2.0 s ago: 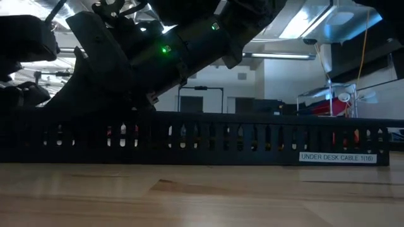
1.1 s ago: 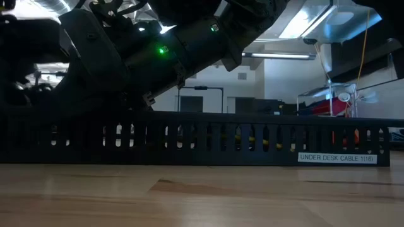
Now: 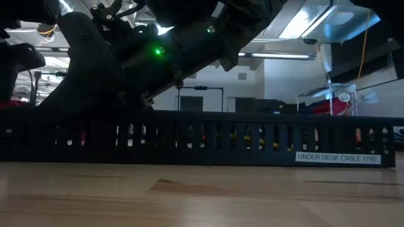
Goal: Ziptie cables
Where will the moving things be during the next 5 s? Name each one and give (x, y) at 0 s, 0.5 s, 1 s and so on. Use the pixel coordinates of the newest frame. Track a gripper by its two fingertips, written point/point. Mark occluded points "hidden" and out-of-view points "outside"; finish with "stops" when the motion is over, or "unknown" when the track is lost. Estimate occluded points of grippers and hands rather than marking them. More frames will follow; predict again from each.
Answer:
black slotted cable tray: (192, 137) (187, 138) (177, 137) (178, 136) (178, 134) (179, 134) (178, 134) (178, 134) (178, 134) (180, 134) (163, 131)
robot's left gripper: (3, 97)/outside (11, 113)/outside (19, 108)/outside (30, 106)/outside (24, 102)/outside (31, 128)/outside (36, 137)/outside (34, 149)/outside (32, 151)/(4, 144) (41, 150)/(15, 143) (39, 153)/(16, 138)
robot's right gripper: (38, 122)/(67, 130) (40, 123)/(67, 130) (32, 121)/(57, 130) (36, 110)/(63, 121) (40, 115)/(65, 127) (40, 115)/(65, 127) (40, 115)/(65, 127) (38, 113)/(64, 125) (34, 103)/(60, 117) (32, 106)/(59, 118) (39, 105)/(71, 122)

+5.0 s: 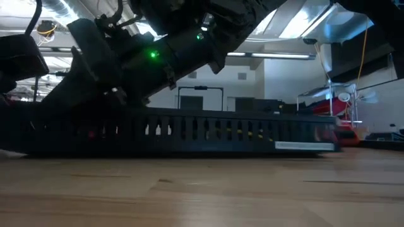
black slotted cable tray: (163, 131) (157, 135) (152, 136) (148, 136) (150, 136) (156, 136) stops
robot's left gripper: (39, 153)/(16, 138) (37, 153)/(6, 139) (38, 152)/(3, 142) (21, 137)/outside (39, 54)/outside (94, 9)/outside (108, 26)/(100, 3) (104, 24)/(96, 1) (102, 33)/(96, 10) (106, 38)/(105, 20) (107, 35)/(107, 17)
robot's right gripper: (39, 105)/(71, 122) (65, 61)/(92, 82) (68, 116)/(87, 120) (70, 121)/(88, 124) (70, 117)/(88, 121) (118, 30)/(129, 42) (180, 27)/(185, 38) (210, 44)/(213, 54) (232, 59)/(232, 62) (252, 72)/(252, 72) (288, 76)/(288, 76)

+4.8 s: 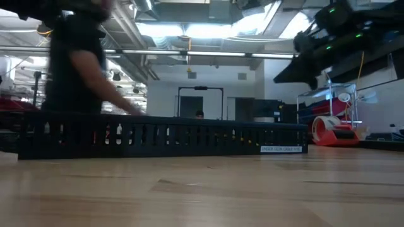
robot's left gripper: (107, 36)/(107, 16) (107, 37)/(106, 19) (106, 38)/(106, 22) (107, 34)/(108, 19) (103, 39)/(103, 22) (99, 47)/(101, 34) (99, 50)/(99, 36) (98, 52)/(98, 40) (98, 55)/(97, 44) (95, 63)/(94, 55) (93, 69)/(92, 62)
robot's right gripper: (274, 80)/(274, 80) (300, 86)/(300, 86) (302, 79)/(302, 79) (315, 74)/(315, 74) (315, 81)/(315, 81) stops

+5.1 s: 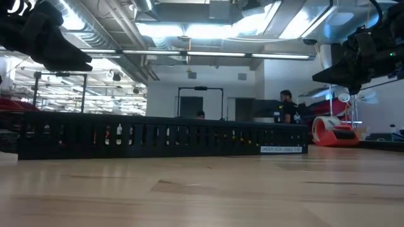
robot's left gripper: (93, 69)/(92, 62) (92, 71)/(90, 65) (92, 71)/(90, 65) (93, 69)/(92, 63) (99, 59)/(100, 44) (105, 50)/(90, 37) (111, 57)/(104, 49) (112, 61)/(108, 54) stops

